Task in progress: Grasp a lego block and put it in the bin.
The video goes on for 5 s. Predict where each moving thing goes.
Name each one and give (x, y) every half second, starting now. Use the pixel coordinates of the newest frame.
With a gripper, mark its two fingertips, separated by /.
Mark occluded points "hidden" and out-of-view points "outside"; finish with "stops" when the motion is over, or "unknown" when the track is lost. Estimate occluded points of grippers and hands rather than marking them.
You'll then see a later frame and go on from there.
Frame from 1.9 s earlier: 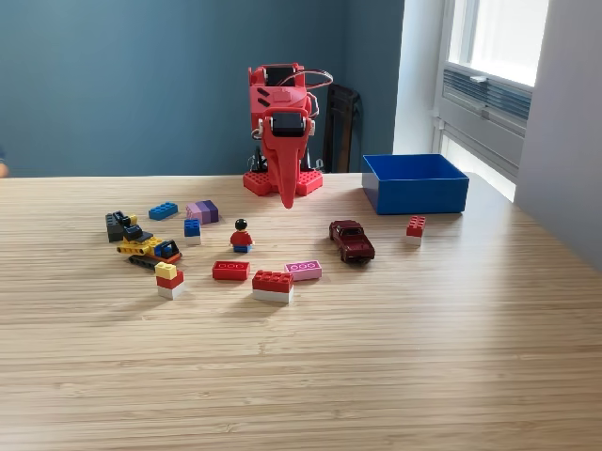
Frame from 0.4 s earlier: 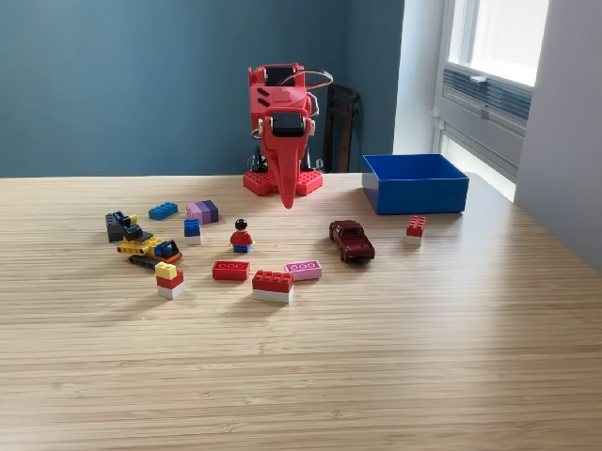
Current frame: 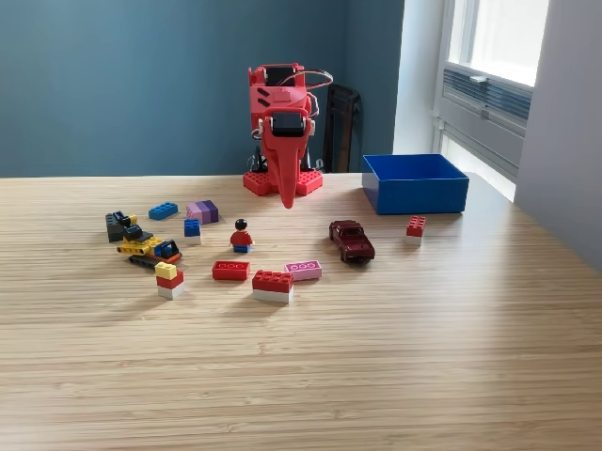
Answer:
gripper: (288, 215)/(288, 215) (288, 215)/(288, 215) (291, 215)/(291, 214) (311, 214)/(312, 212) (332, 202)/(339, 190) (354, 170)/(372, 168) (374, 171)/(405, 174) (389, 194)/(425, 199) (391, 227)/(430, 238) (406, 241)/(436, 250) (413, 238)/(420, 240)

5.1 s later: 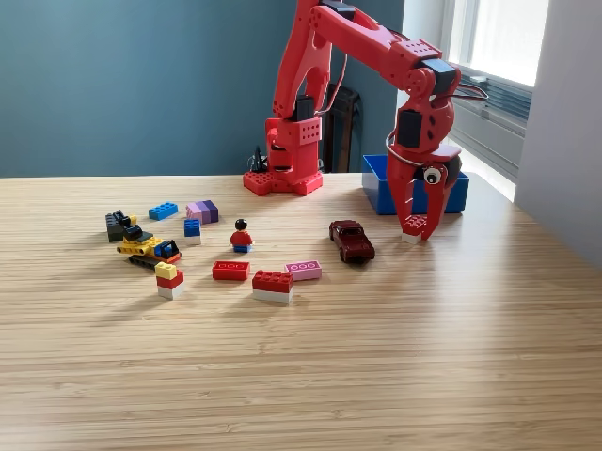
red and white lego block: (415, 229) (412, 198) (415, 154) hidden hidden hidden hidden hidden hidden hidden hidden
gripper: (413, 238)/(420, 240) (412, 204)/(419, 206) (422, 142)/(430, 143) (402, 148)/(410, 150) (400, 150)/(432, 159) (405, 152)/(429, 157) (378, 157)/(404, 165) (374, 158)/(399, 166) (375, 159)/(400, 166) (372, 165)/(396, 170) (298, 202)/(300, 204)

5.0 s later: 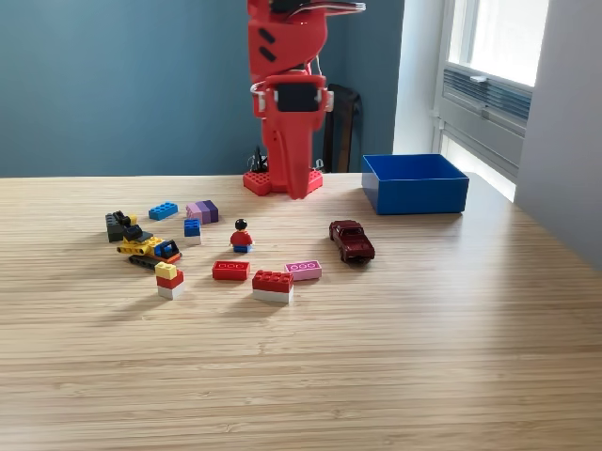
yellow, red and white lego block: (169, 281) (169, 281) (169, 281) (169, 281) (169, 281) (180, 271) (198, 253) (216, 236) (310, 189) (404, 146) (420, 139)
gripper: (298, 202)/(300, 204) (204, 223)/(164, 224) (197, 232)/(154, 235) (166, 259)/(117, 268) (177, 280)/(138, 294) (180, 283)/(172, 287) (177, 283)/(168, 286) (175, 243)/(166, 245) (315, 205)/(314, 208) (420, 149)/(426, 151) (425, 144)/(432, 146)

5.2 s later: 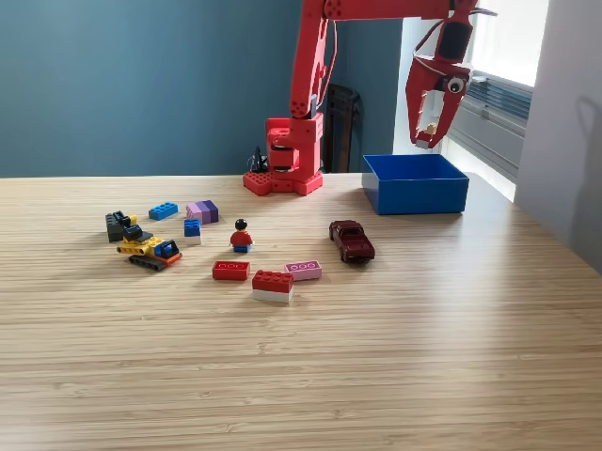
gripper: (417, 146)/(424, 148) (408, 152)/(432, 160) (433, 144)/(456, 148) (408, 141)/(427, 143) (404, 142)/(423, 144) (404, 142)/(423, 144) (375, 151)/(383, 154) (284, 184)/(274, 191) (228, 192)/(211, 198) (214, 216)/(186, 228) (206, 227)/(177, 239)

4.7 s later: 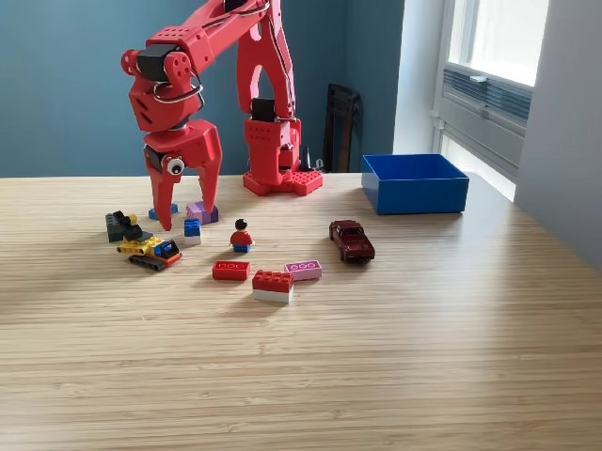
blue and white lego block: (192, 232) (197, 231) (202, 230) (203, 212) (265, 163) (391, 140) (419, 157) (419, 171) hidden hidden hidden
gripper: (206, 219)/(177, 231) (204, 233)/(175, 243) (208, 239)/(190, 245) (210, 225)/(202, 228) (259, 163)/(255, 166) (409, 149)/(414, 151) (423, 136)/(431, 138) (418, 140)/(441, 146) (418, 147)/(440, 153) (415, 149)/(437, 155) (414, 149)/(435, 156)

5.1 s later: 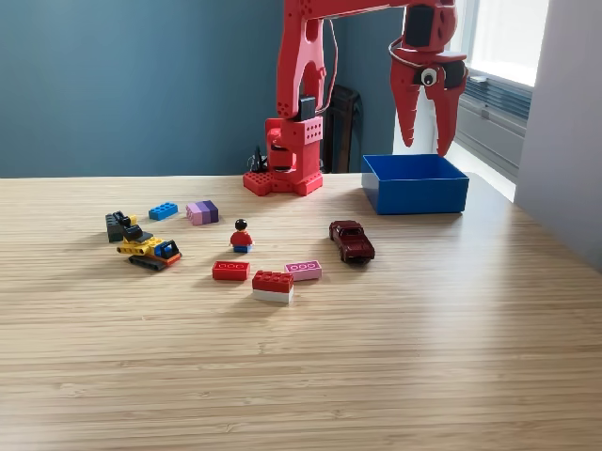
red lego brick: (231, 271) (231, 271) (231, 271) (231, 271) (231, 271) (231, 271) (232, 269) (233, 267) (233, 266) (301, 231) (369, 196)
gripper: (413, 150)/(435, 156) (402, 158)/(419, 164) (315, 185)/(317, 191) (269, 210)/(263, 218) (261, 219)/(256, 227) (251, 225)/(246, 235) (246, 255)/(240, 271) (234, 267)/(227, 282) (234, 268)/(231, 273) (242, 251)/(239, 255) (368, 192)/(372, 195)

